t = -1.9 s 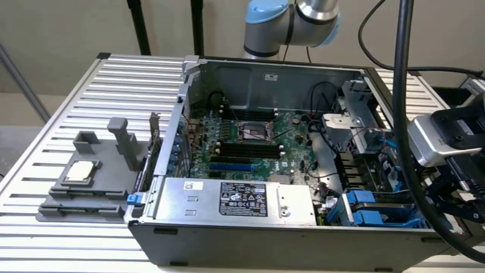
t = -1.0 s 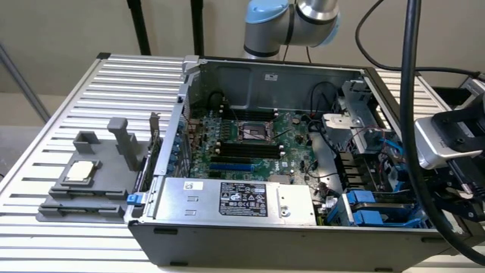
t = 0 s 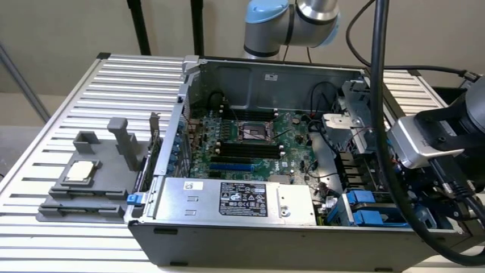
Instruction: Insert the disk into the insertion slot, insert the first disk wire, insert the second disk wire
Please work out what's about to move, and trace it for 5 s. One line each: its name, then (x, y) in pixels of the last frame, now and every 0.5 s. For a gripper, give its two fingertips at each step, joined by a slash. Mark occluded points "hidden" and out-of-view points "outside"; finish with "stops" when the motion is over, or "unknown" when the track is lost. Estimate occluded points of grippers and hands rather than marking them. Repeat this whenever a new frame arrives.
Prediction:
gripper: (405, 186)/(407, 191) (404, 188)/(406, 192) (399, 189)/(402, 193) stops

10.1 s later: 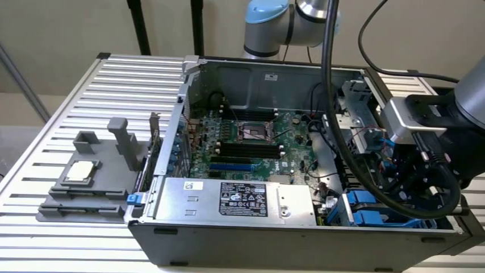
gripper: (398, 191)/(400, 195) (398, 192)/(400, 196) (399, 188)/(402, 197) (401, 184)/(405, 194) (388, 185)/(392, 194) (388, 184)/(391, 194) (388, 184)/(391, 194) (388, 184)/(391, 193) (387, 184)/(391, 193) (389, 181)/(393, 191) (396, 171)/(400, 181)

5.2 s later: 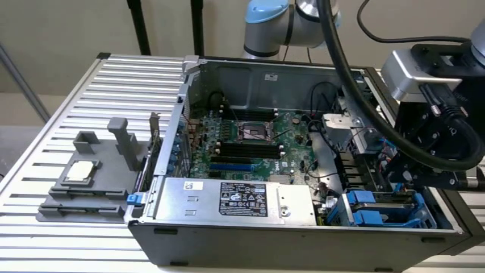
gripper: (398, 169)/(402, 178) (401, 166)/(405, 175) (403, 163)/(407, 172) (403, 162)/(408, 172) (403, 165)/(407, 174) (402, 166)/(407, 175) (403, 169)/(405, 173) (397, 170)/(398, 174) (396, 174)/(397, 178) (397, 177)/(399, 181) (394, 180)/(396, 184)

